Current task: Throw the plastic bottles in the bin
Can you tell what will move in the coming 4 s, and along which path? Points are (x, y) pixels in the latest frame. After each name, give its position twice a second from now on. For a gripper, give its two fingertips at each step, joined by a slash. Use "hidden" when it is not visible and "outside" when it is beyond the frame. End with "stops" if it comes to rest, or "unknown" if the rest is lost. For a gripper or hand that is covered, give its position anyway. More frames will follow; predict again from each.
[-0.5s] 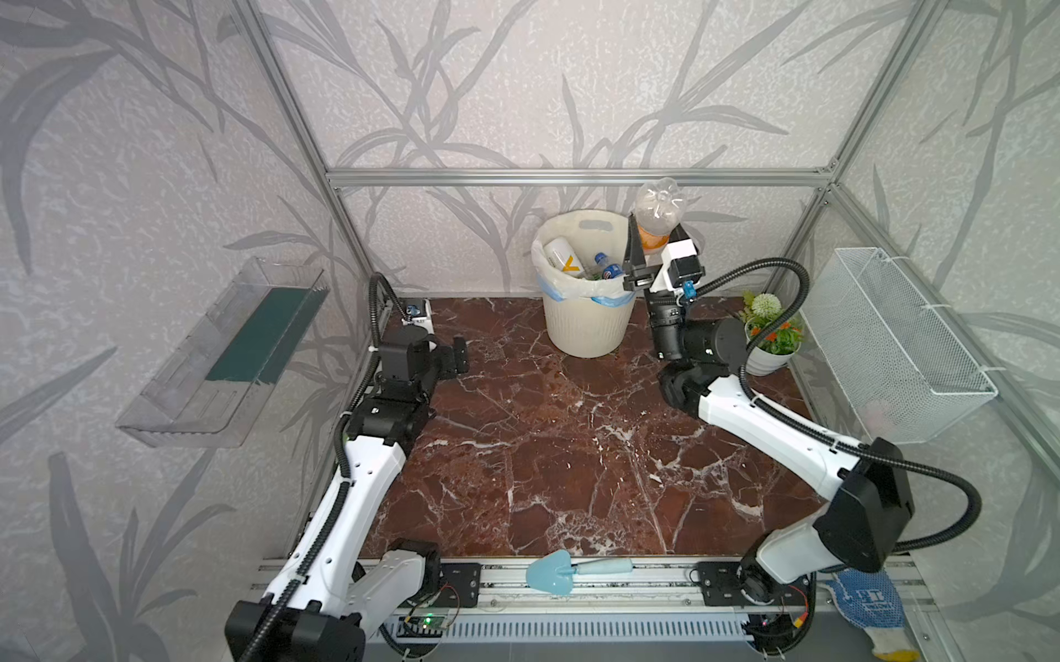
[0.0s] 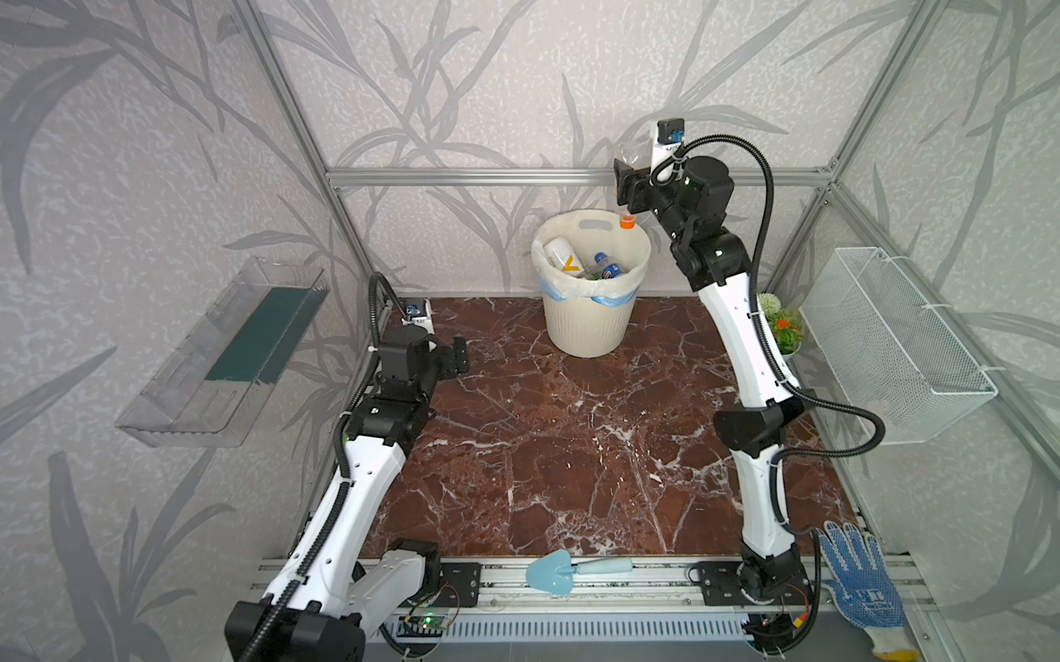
clear bottle with orange label: (631, 187) (616, 218) (601, 249) (595, 261) stops
robot's left gripper: (412, 341)/(459, 338) (413, 341)/(459, 338) (412, 342)/(458, 336) (394, 394)/(434, 376) (397, 395)/(436, 383) (404, 395)/(445, 384) stops
robot's right gripper: (613, 164)/(650, 155) (600, 242)/(641, 232) (655, 297)/(701, 289) (705, 359)/(750, 366) (706, 359)/(750, 365) (699, 371)/(743, 375) (689, 373)/(733, 372) (681, 389)/(723, 386) (680, 384)/(721, 381)

